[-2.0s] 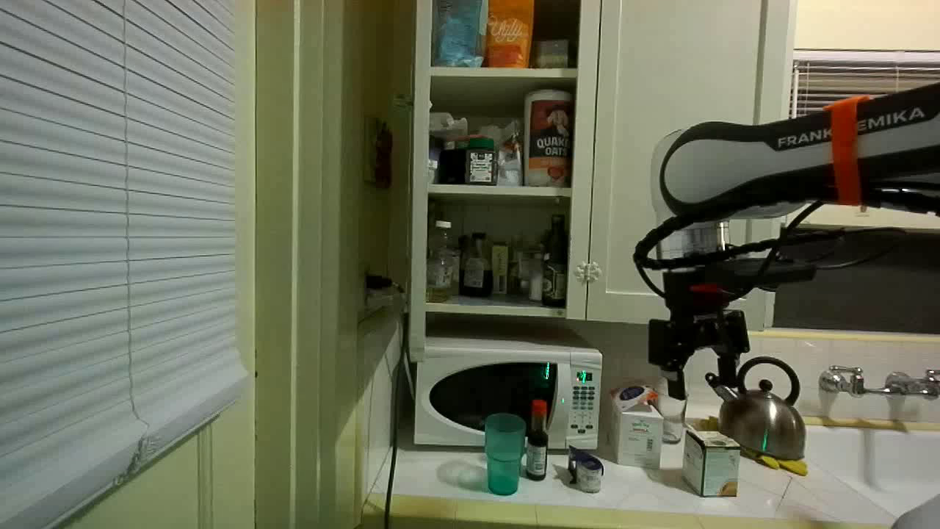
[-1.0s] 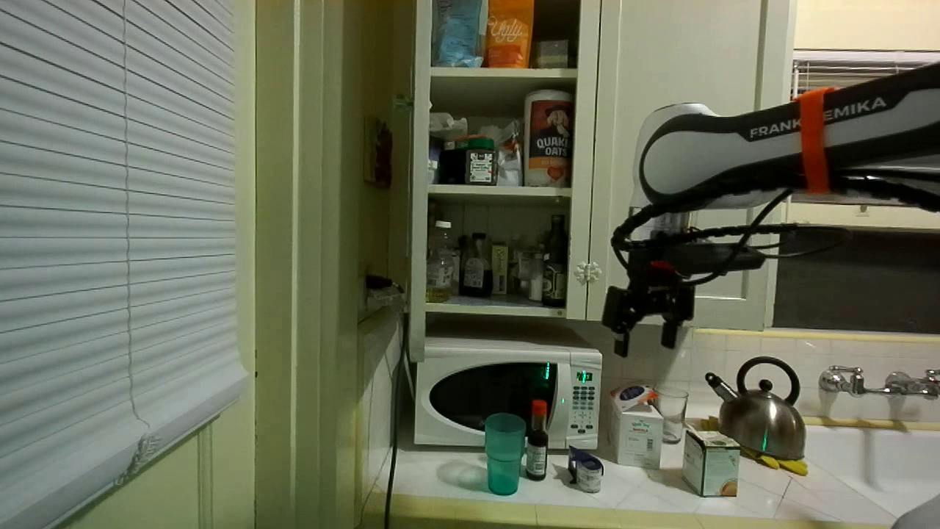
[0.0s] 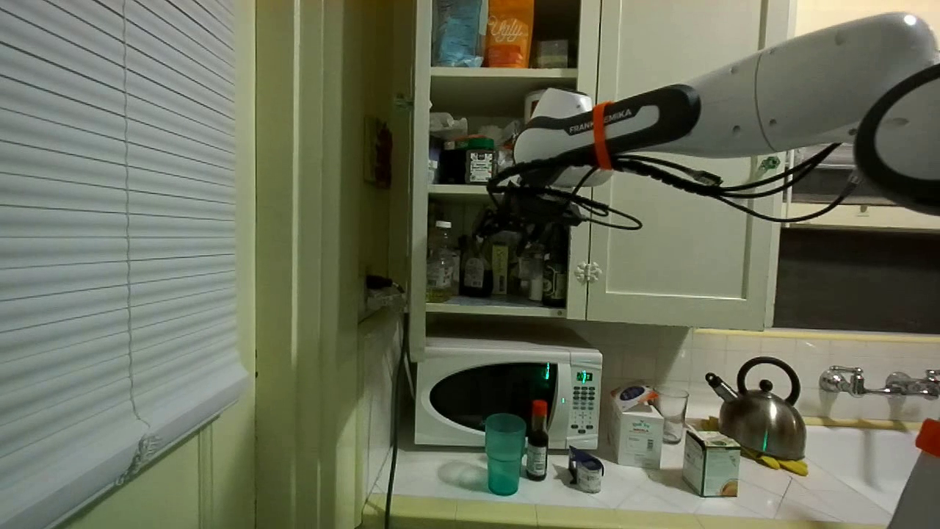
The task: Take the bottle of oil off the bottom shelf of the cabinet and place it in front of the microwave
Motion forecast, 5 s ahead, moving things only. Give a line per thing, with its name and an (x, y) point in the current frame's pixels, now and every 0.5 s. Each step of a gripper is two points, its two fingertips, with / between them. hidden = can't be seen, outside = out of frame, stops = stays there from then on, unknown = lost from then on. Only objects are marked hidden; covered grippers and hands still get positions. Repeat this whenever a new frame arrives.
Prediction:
gripper: (517, 255)/(482, 252) (505, 248)/(471, 242) (501, 249)/(467, 243) (475, 247)/(443, 239) (459, 248)/(428, 238) (463, 248)/(433, 237) (469, 252)/(443, 245) (472, 247)/(441, 240) (465, 245)/(442, 240) (465, 244)/(446, 241) (470, 239)/(449, 236)

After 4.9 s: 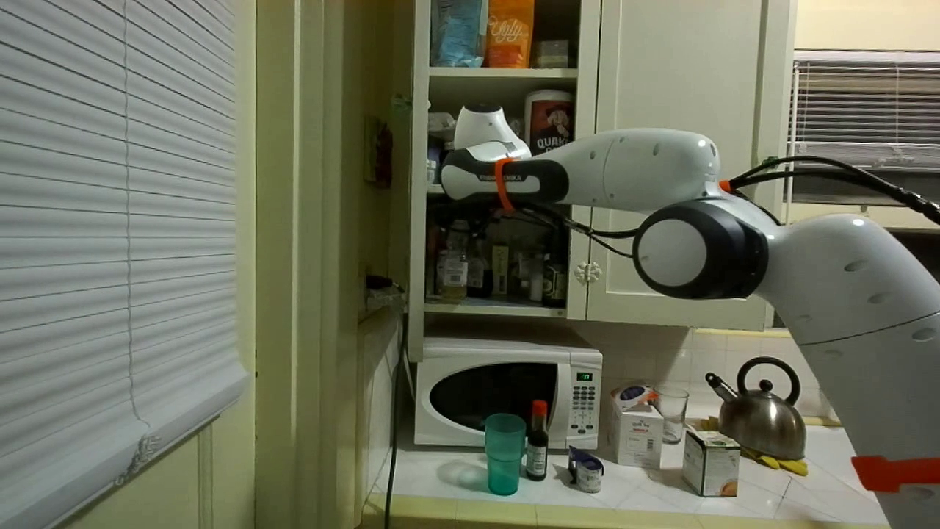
clear bottle of yellow oil: (454, 260) (462, 255) (468, 278) (482, 318) (489, 347) (491, 363) (484, 369) (471, 377) (459, 386) (452, 391) (445, 404)
gripper: (470, 240)/(449, 237) (477, 231)/(455, 228) (486, 250)/(463, 245) (504, 290)/(481, 281) (514, 330)/(488, 321) (511, 331)/(486, 325) (496, 332)/(470, 327) (475, 339)/(451, 335) (468, 356)/(445, 354) (467, 361)/(444, 358) (460, 372)/(436, 370)

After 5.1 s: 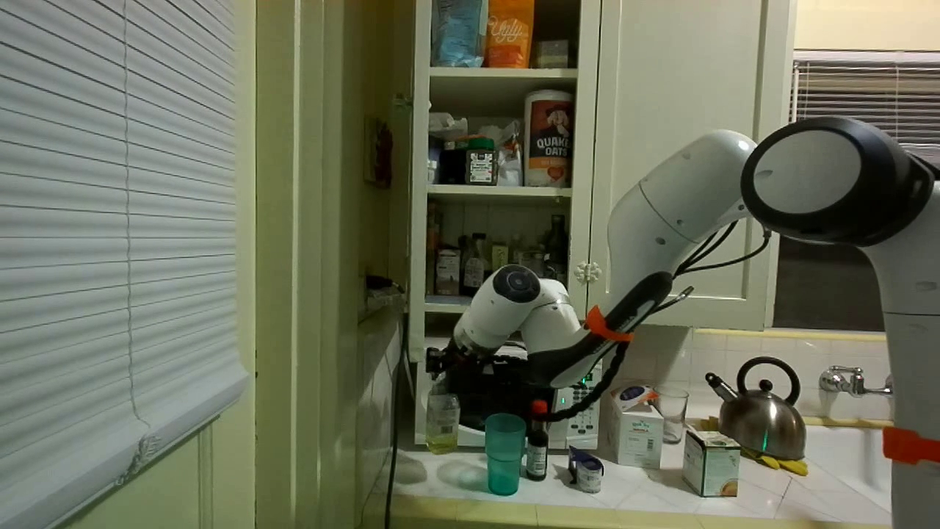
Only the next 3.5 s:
clear bottle of yellow oil: (442, 408) (439, 422) (430, 442) stops
gripper: (457, 377)/(434, 376) (451, 388)/(427, 390) (442, 410)/(418, 413) (449, 406)/(413, 410) (445, 408)/(406, 410) (455, 428)/(414, 428) (468, 482)/(422, 488) outside

